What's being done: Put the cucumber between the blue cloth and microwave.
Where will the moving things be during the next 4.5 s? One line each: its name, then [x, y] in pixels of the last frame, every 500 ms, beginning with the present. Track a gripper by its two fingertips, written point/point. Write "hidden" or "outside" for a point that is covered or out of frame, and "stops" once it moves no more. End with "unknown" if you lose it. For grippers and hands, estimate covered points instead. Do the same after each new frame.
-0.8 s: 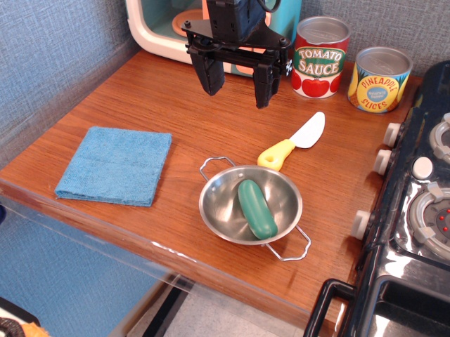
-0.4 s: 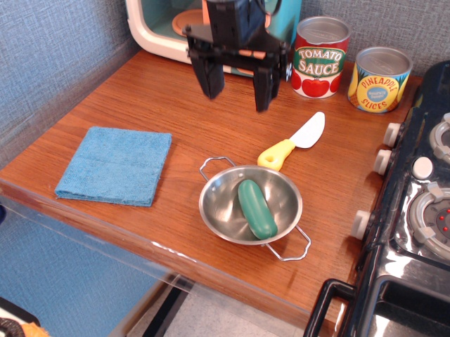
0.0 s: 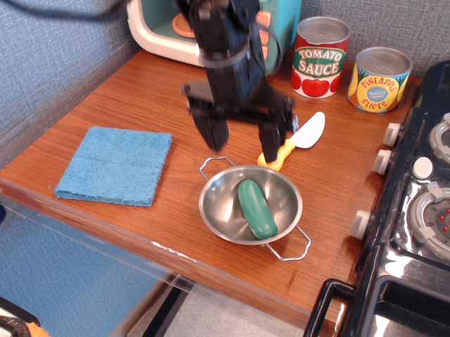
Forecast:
green toy cucumber: [257, 209] [255, 210] [256, 213] [253, 211] [231, 120] [194, 33] [148, 49] [147, 68] [145, 88] [143, 96]
black robot gripper: [217, 150]/[271, 162] [222, 205]/[277, 222] [226, 218]/[281, 236] [232, 214]/[272, 226] [213, 124]/[247, 130] [178, 37]/[211, 41] [131, 46]/[162, 49] [124, 46]/[160, 49] [117, 46]/[158, 49] [108, 20]/[155, 23]

